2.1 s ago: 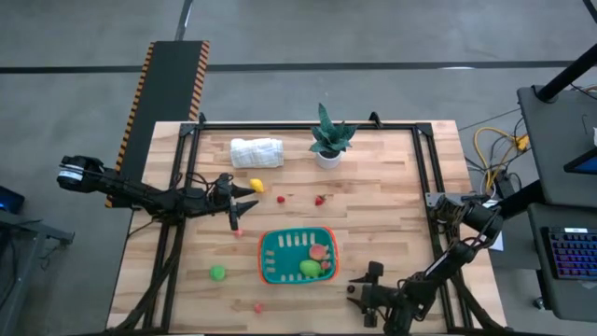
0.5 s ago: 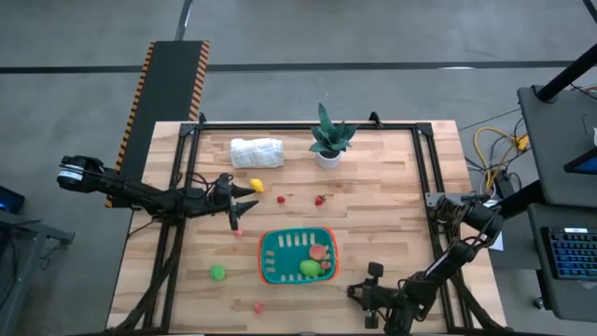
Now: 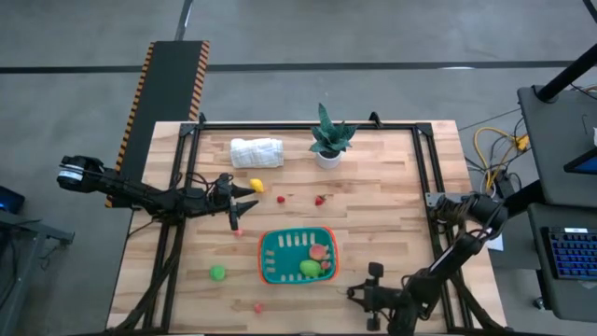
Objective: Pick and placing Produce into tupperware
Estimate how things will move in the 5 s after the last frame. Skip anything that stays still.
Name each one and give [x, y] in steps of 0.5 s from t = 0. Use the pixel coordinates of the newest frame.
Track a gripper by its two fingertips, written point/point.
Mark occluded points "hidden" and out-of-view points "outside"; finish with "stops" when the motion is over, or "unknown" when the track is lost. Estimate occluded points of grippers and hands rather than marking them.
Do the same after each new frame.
small dark berry: [351, 292] [353, 296] [354, 298] [351, 295] [337, 283] [322, 268] [310, 255] [302, 244] [298, 234] [296, 231] [300, 236]
robot's right gripper: [347, 296]/[348, 290] [350, 299]/[350, 293] [353, 303]/[353, 296] [349, 300]/[349, 293] [333, 286]/[333, 279] [319, 271]/[319, 264] [307, 257]/[307, 251] [299, 246]/[299, 240] [293, 234]/[294, 228] [293, 233]/[293, 227] [297, 238]/[298, 233]

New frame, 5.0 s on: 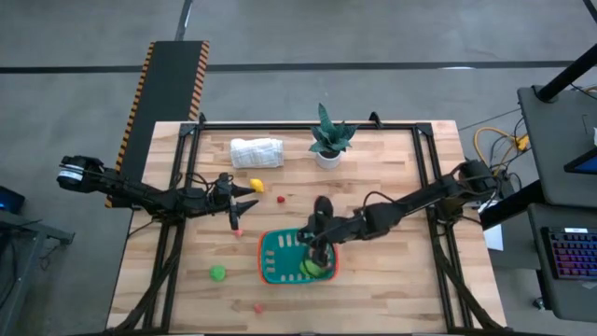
small dark berry: [300, 236] hidden hidden hidden hidden hidden hidden [292, 252] stops
robot's right gripper: [297, 238]/[298, 233] [293, 248]/[294, 242] [285, 253]/[285, 247] [282, 250]/[282, 244] [280, 246]/[280, 241] [279, 248]/[280, 240] [280, 247]/[281, 239] [298, 252]/[297, 243] [346, 257]/[343, 250] [368, 283]/[365, 277] [377, 305]/[374, 299]

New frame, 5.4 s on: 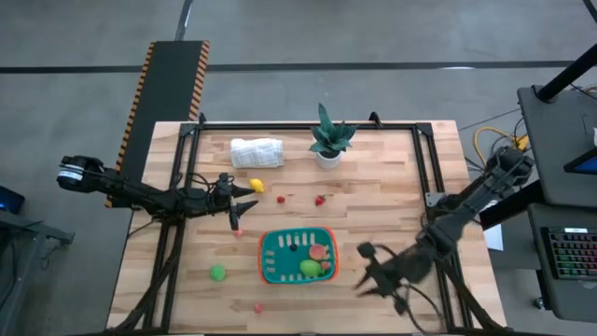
robot's left gripper: [255, 191]/[258, 200] [255, 190]/[258, 199] [255, 190]/[258, 199] [255, 190]/[258, 199] [255, 190]/[258, 199] [255, 190]/[258, 200] [255, 190]/[258, 199] [256, 191]/[258, 201] [263, 192]/[265, 212] [258, 188]/[256, 206] [254, 176]/[248, 192]
robot's right gripper: [356, 296]/[354, 291] [322, 208]/[322, 204] [357, 172]/[356, 168] [384, 186]/[384, 183] [384, 180]/[384, 177] [376, 189]/[376, 186] [376, 205]/[376, 201] stops

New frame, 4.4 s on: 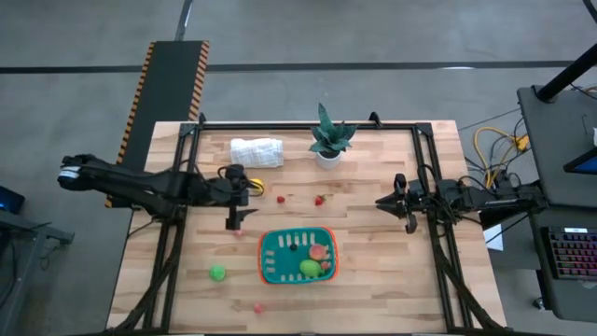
yellow lemon: [257, 186] hidden hidden hidden hidden hidden hidden hidden hidden hidden [213, 177]
robot's left gripper: [259, 189]/[258, 208] [253, 177]/[248, 194] [257, 175]/[249, 190] [263, 178]/[254, 190] [263, 180]/[253, 191] [260, 182]/[254, 189] [262, 179]/[256, 188] [260, 170]/[257, 180] [250, 164]/[250, 176] [235, 168]/[237, 180] [223, 173]/[225, 184]

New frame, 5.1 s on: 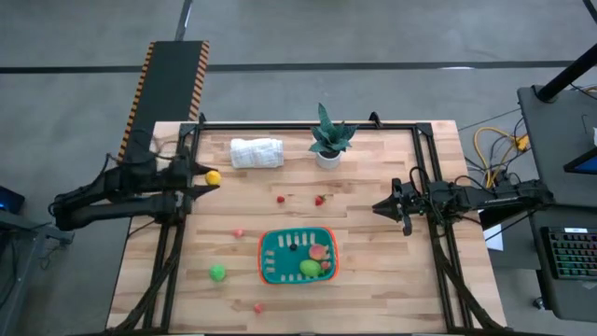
yellow lemon: [213, 177] [210, 177] [216, 175] [230, 177] [250, 192] [263, 205] [273, 220] [278, 234] [281, 244] stops
robot's left gripper: [222, 173]/[223, 184] [219, 172]/[220, 184] [228, 169]/[228, 181] [242, 173]/[241, 185] [257, 186]/[255, 198] [270, 199]/[267, 212] [280, 215]/[276, 227] [286, 231]/[282, 243] [288, 240]/[283, 252] stops

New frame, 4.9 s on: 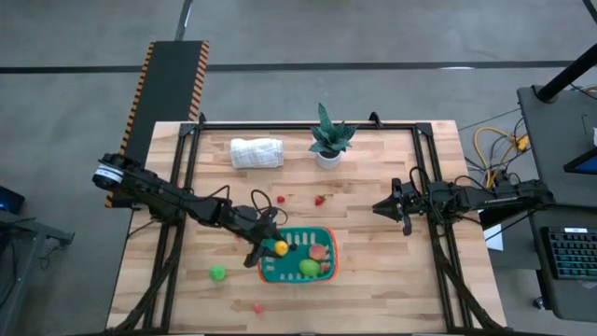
small dark berry: [293, 247] [292, 249] [298, 250] [305, 250] [308, 248] stops
yellow lemon: [281, 247] [282, 254] [282, 256] [283, 257] [283, 258] [284, 260] stops
robot's left gripper: [287, 244]/[283, 255] [287, 244]/[282, 258] [287, 244]/[282, 258] [287, 244]/[280, 258] [272, 224]/[269, 239] [255, 213]/[259, 226] [240, 220]/[247, 231] [237, 227]/[243, 238] [237, 228]/[242, 236] [239, 230]/[241, 234] [244, 233]/[245, 237]

